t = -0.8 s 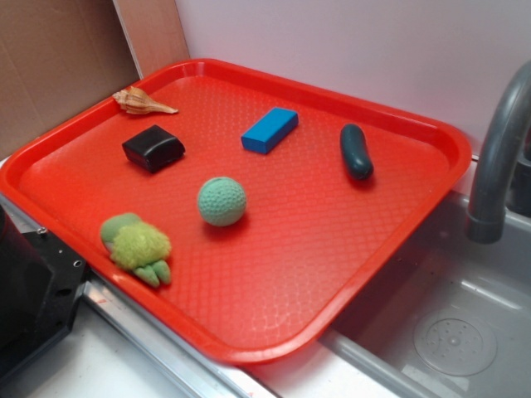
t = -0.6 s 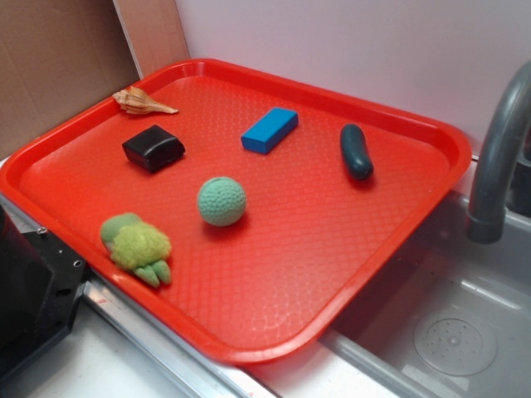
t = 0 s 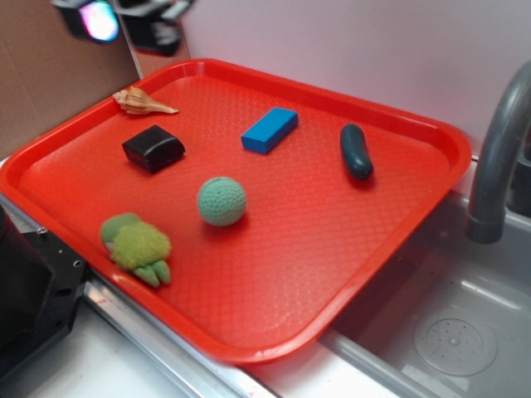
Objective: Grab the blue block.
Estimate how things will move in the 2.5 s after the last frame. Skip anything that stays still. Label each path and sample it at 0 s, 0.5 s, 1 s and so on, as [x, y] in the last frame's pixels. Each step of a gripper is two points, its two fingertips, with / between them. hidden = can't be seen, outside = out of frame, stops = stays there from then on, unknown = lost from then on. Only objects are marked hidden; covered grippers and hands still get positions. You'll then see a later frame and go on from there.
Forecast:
blue block: [270, 130] [270, 130] [270, 130] [270, 130] [271, 131] [232, 104]
robot's right gripper: [117, 47]/[169, 55] [146, 60]/[201, 63] [183, 86]/[241, 88] [246, 116]/[300, 125] [265, 127]/[310, 135] [233, 100]/[273, 109]

